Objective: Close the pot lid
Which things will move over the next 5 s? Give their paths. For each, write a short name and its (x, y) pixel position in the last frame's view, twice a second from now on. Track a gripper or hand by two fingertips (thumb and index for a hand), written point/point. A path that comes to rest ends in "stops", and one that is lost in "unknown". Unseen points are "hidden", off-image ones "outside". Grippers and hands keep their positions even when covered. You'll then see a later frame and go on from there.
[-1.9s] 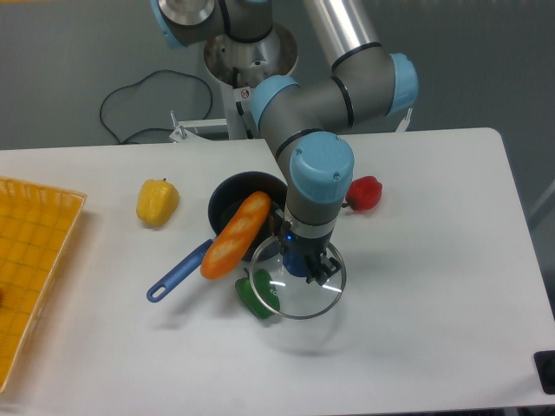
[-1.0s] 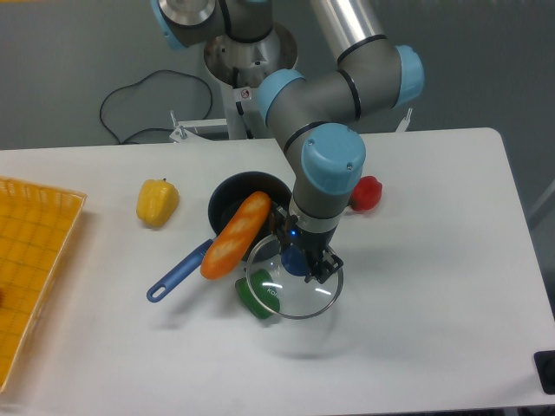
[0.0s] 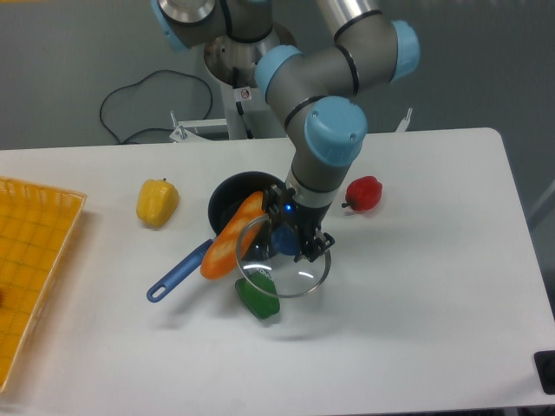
glass lid with blue knob: (284, 256) (269, 238) (262, 229) (254, 220) (249, 213) stops
gripper: (297, 254)/(279, 233) (284, 239)/(265, 218) (270, 224)/(252, 203) (264, 215)/(247, 195) (261, 212)/(245, 191) (260, 211)/(244, 190) (258, 212)/(243, 190) (257, 210)/(242, 188) stops

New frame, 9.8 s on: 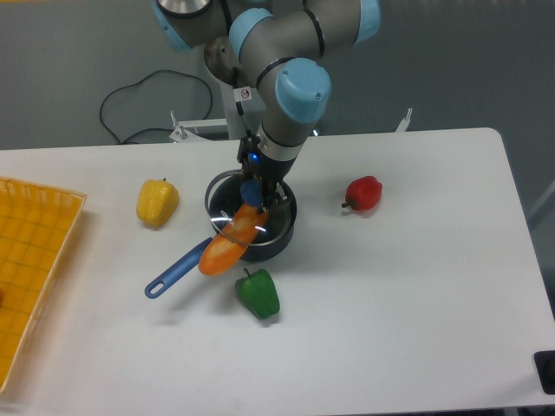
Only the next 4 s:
human hand: outside outside outside outside outside outside outside (246, 266)/(234, 270) (254, 243)/(245, 250)
gripper: (261, 209)/(246, 183) (260, 209)/(246, 183) (260, 210)/(245, 183) (262, 212)/(245, 182) (266, 214)/(246, 180) (271, 219)/(249, 181) (286, 229)/(262, 191) (333, 230)/(307, 192) (401, 205)/(381, 166)

